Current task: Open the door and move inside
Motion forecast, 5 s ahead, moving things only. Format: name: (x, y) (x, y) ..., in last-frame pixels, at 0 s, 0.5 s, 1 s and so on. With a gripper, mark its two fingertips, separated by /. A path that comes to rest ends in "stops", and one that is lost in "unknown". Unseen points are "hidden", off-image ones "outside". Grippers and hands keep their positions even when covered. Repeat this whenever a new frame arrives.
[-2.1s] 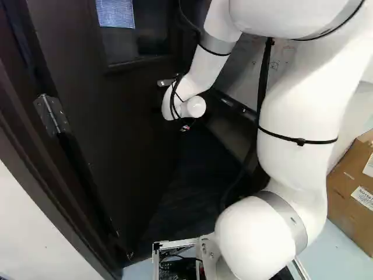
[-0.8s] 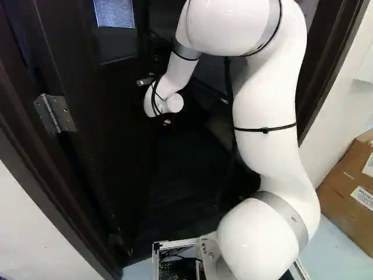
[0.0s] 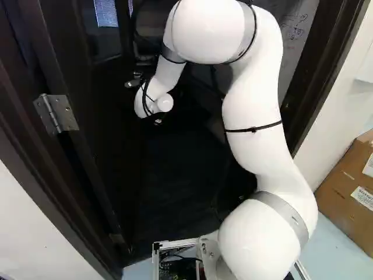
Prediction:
dark brown door with window: (101, 100) (97, 100) (93, 101) (89, 101) (84, 103) (79, 104) stops
robot's right gripper: (125, 107)/(145, 100) (120, 109)/(140, 101) (115, 111)/(135, 102) (110, 113)/(129, 102) (103, 114)/(122, 103) (99, 114)/(118, 103) (103, 114)/(122, 103) (111, 114)/(131, 104) (119, 114)/(139, 106) (127, 114)/(149, 108) (137, 115)/(160, 110)

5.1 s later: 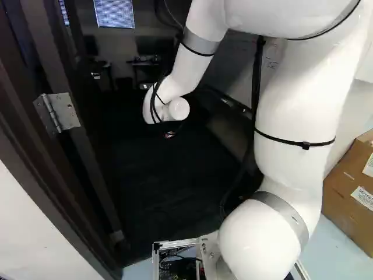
robot's right gripper: (139, 115)/(162, 111) (150, 114)/(173, 112) (160, 115)/(183, 114) (164, 115)/(188, 115) (171, 117)/(194, 116) (182, 121)/(206, 119) (190, 125)/(215, 124) (193, 127)/(218, 126) stops

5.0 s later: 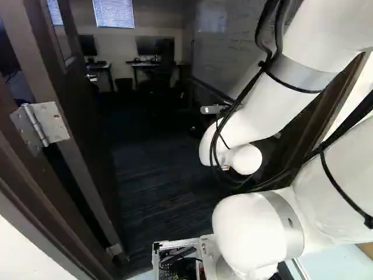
dark brown door with window: (71, 108) (68, 111) (66, 116) (63, 123) (59, 133) (56, 146) (53, 151) (51, 156) (47, 164) (44, 179) (39, 203)

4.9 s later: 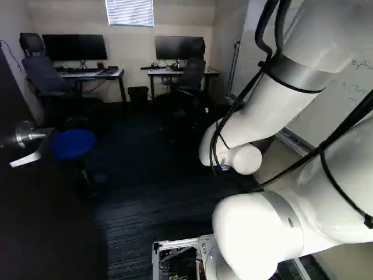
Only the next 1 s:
dark brown door with window: (41, 198) (33, 224) (26, 244)

